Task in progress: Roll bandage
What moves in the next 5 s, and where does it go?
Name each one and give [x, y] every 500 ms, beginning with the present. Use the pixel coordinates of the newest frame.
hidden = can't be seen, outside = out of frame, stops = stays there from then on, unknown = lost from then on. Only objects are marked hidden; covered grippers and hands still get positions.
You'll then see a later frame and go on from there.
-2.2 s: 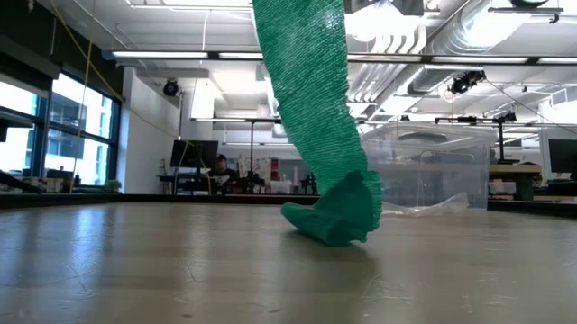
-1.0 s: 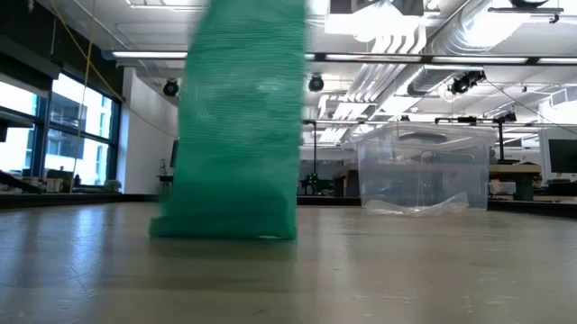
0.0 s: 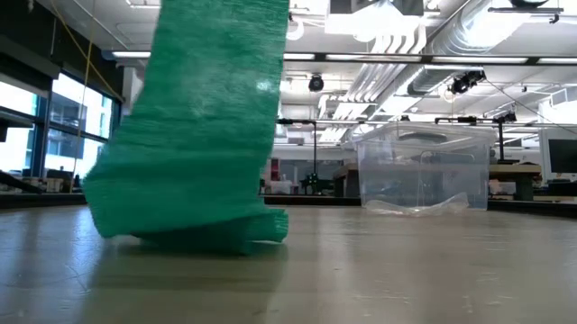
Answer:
green bandage: [200, 137] [200, 133] [203, 134] [206, 135] [208, 136] [208, 135] [207, 135] [206, 135] [206, 134] [221, 140] [220, 137]

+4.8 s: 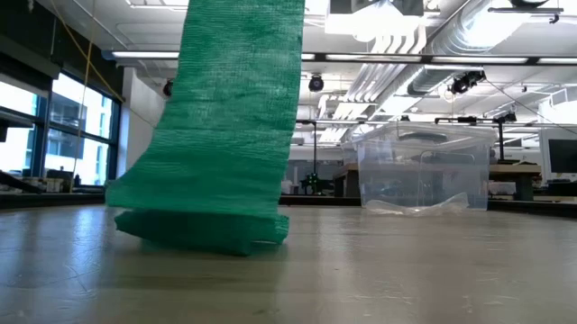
green bandage: [221, 137] [219, 138] [236, 148] [225, 143] [214, 138] [209, 135] [212, 136] [215, 137] [204, 134] [204, 128] [217, 117]

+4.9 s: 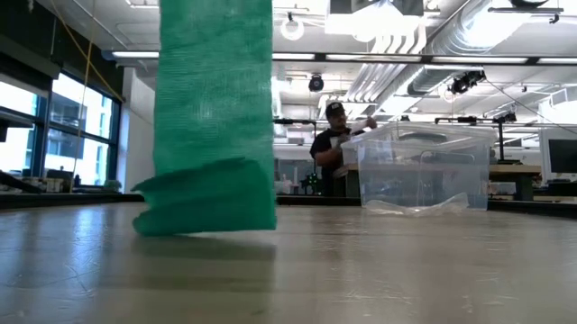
green bandage: [213, 118] [235, 112] [232, 115] [231, 118] [233, 119] [242, 119] [249, 121] [245, 120] [243, 121] [248, 122] [251, 122]

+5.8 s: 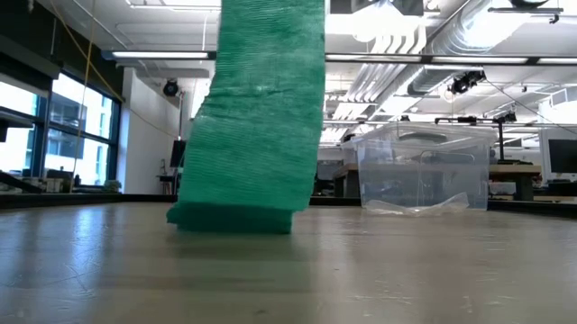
green bandage: [257, 122] [240, 118] [238, 118] [229, 110] [215, 98] [201, 86] [229, 65] [249, 45] [257, 27] [335, 9] [390, 28]

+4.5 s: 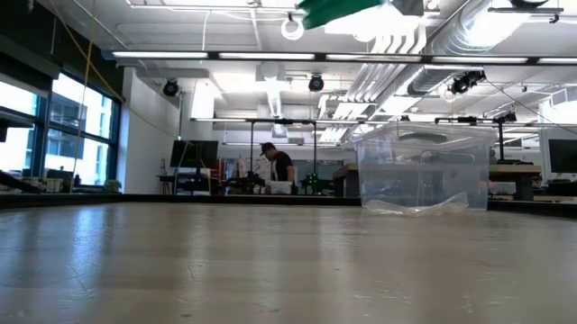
green bandage: [335, 9] [390, 28] [444, 47] [444, 45] [408, 31] [375, 44] [320, 68] [293, 59] [294, 31] [273, 70] [262, 77]

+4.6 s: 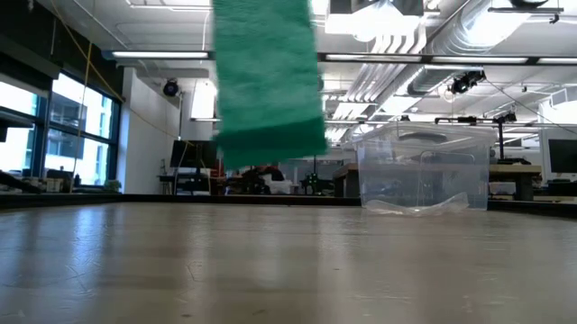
green bandage: [268, 81] [261, 76] [253, 71] [246, 67] [281, 47] [260, 34] [269, 37] [289, 24] [295, 42] [313, 55] [285, 60]

